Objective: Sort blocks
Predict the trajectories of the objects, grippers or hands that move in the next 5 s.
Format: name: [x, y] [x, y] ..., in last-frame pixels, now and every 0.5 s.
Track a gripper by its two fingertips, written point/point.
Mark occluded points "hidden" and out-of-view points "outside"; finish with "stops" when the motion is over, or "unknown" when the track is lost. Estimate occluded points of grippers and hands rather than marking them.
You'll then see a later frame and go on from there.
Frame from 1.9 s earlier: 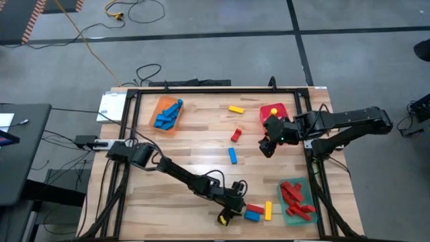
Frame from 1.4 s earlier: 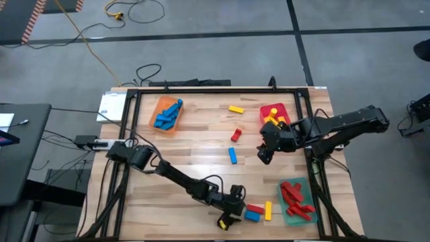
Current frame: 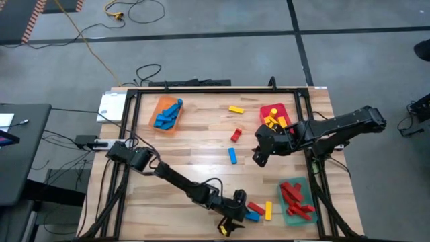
blue rectangular block: [252, 216] [253, 218] [252, 220] [252, 222] [252, 222] [253, 222] [253, 222] [253, 222] hidden [250, 220] [228, 198]
robot's left gripper: [250, 214]/[245, 228] [250, 214]/[246, 225] [247, 216]/[243, 224] [252, 215]/[246, 229] [249, 214]/[245, 225] [246, 212]/[241, 223] [233, 197]/[229, 207] [229, 193]/[224, 203] [227, 193]/[222, 203] [225, 189]/[220, 199] [211, 170]/[206, 179]
robot's right gripper: [252, 151]/[258, 142] [250, 151]/[256, 142] [250, 151]/[256, 143] [250, 151]/[256, 143] [252, 161]/[257, 152] [261, 172]/[266, 162] [255, 228]/[258, 216] [254, 229]/[257, 217] [253, 230]/[256, 218] [252, 226]/[254, 220] [230, 202]/[232, 195]

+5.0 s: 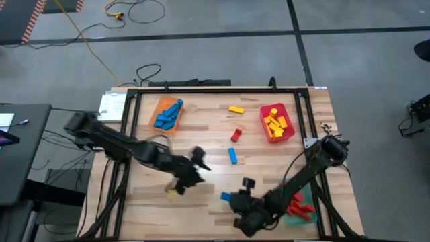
blue rectangular block: [228, 198] [208, 168] [201, 150] [197, 142] [197, 139] [198, 136] [198, 135] [191, 127] [171, 115] [167, 117] [165, 117]
robot's left gripper: [211, 170]/[206, 179] [192, 148]/[189, 159] [193, 143]/[191, 152] [192, 133]/[193, 145] [199, 132]/[202, 144] [199, 130]/[202, 140] [200, 132]/[201, 138] [192, 126]/[194, 131] [167, 113]/[170, 117] [161, 114]/[164, 119] [161, 112]/[166, 119]
robot's right gripper: [230, 202]/[232, 195] [210, 171]/[211, 165] [202, 150]/[203, 144] [201, 143]/[202, 137] [199, 141]/[201, 135] [200, 139]/[201, 134] [201, 139]/[202, 134] [206, 140]/[210, 130] [216, 146]/[221, 136] [240, 149]/[246, 141] [234, 144]/[239, 135]

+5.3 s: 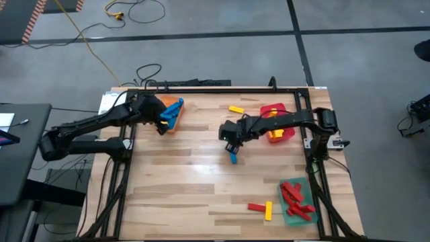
short yellow block: [236, 109] [236, 109] [236, 109] [236, 109] [236, 109] [235, 108] [235, 108] [234, 110] [236, 113] [243, 117] [263, 120]
robot's left gripper: [163, 112]/[169, 120] [175, 119]/[178, 128] [183, 129]/[184, 139] [191, 141]/[191, 152] [196, 147]/[196, 157] [196, 148]/[196, 158] [196, 150]/[195, 160] [197, 155]/[195, 165] stops
robot's right gripper: [233, 139]/[238, 130] [232, 141]/[237, 132] [235, 123]/[240, 116] [236, 114]/[240, 108] [237, 117]/[241, 111] [238, 115]/[241, 112] [237, 116]/[239, 113] [237, 118]/[239, 115] [238, 122]/[240, 118] [247, 124]/[249, 120] [276, 127]/[279, 123]

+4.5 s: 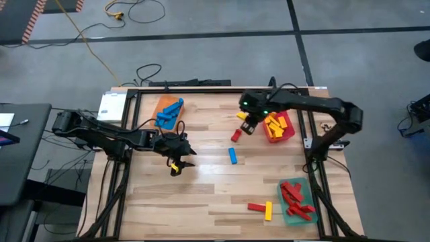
short yellow block: [243, 117] [263, 120] [271, 121] stops
red arch block: [236, 135] [236, 135] [236, 135] [236, 135] [236, 135] [236, 136] [236, 139] [236, 142] [231, 151] [219, 168] [216, 175]
robot's left gripper: [197, 155]/[195, 165] [198, 155]/[196, 165] [201, 154]/[199, 164] [212, 151]/[210, 162] [228, 140]/[226, 151] [237, 134]/[235, 144] [234, 139]/[233, 143] [234, 143]/[234, 144] [230, 152]/[229, 153] [211, 169]/[209, 169] [209, 173]/[207, 174]
robot's right gripper: [247, 124]/[249, 120] [276, 127]/[279, 123] [284, 132]/[288, 128] [279, 132]/[287, 126] [265, 148]/[271, 140] [259, 168]/[264, 159] [255, 176]/[260, 166] [254, 175]/[260, 166] [249, 173]/[253, 161] [238, 177]/[242, 166] [227, 179]/[230, 170]

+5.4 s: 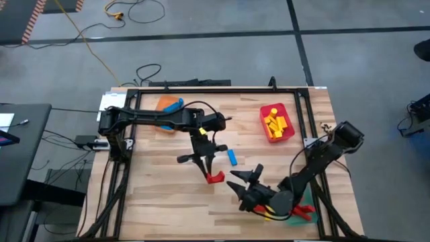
red arch block: [216, 177] [216, 184] [216, 189] [216, 189] [216, 190] [221, 188] [236, 185] [263, 182] [284, 186] [290, 190] [290, 191]
robot's left gripper: [208, 177]/[206, 177] [208, 184]/[206, 184] [208, 188]/[206, 189] [209, 188]/[207, 188] [210, 187]/[207, 188] [213, 185]/[207, 187] [214, 171]/[203, 176] [202, 176]/[192, 181] [204, 185]/[195, 191] [212, 191]/[203, 198] [218, 196]/[208, 203]
robot's right gripper: [227, 182]/[232, 171] [222, 187]/[225, 175] [219, 188]/[221, 175] [219, 192]/[219, 183] [219, 192]/[220, 185] [222, 191]/[223, 184] [238, 188]/[239, 182] [267, 184]/[267, 177] [294, 193]/[295, 187] [305, 204]/[307, 199] [302, 208]/[307, 198]

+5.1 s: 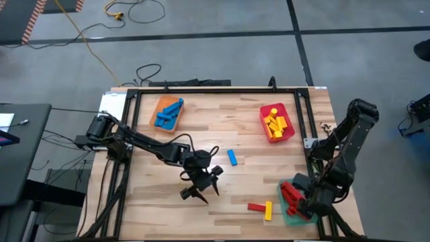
long red block: [257, 208] [257, 208] [257, 208] [257, 208] [254, 207] [254, 207] [254, 207] [252, 205] [248, 202] stops
robot's left gripper: [218, 196]/[208, 204] [219, 196]/[209, 203] [219, 195]/[209, 203] [217, 194]/[207, 201] [215, 194]/[206, 201] [214, 194]/[204, 201] [214, 194]/[204, 201] [213, 193]/[204, 200] [215, 187]/[207, 195] [212, 187]/[204, 195] [211, 179]/[204, 187]
robot's right gripper: [301, 208]/[307, 198] [281, 213]/[285, 204] [268, 224]/[273, 215] [261, 219]/[267, 210] [250, 207]/[255, 198] [268, 208]/[266, 195] [273, 208]/[270, 195] [273, 204]/[271, 197] [270, 199]/[269, 197] [267, 194]/[266, 191] [254, 179]/[254, 176]

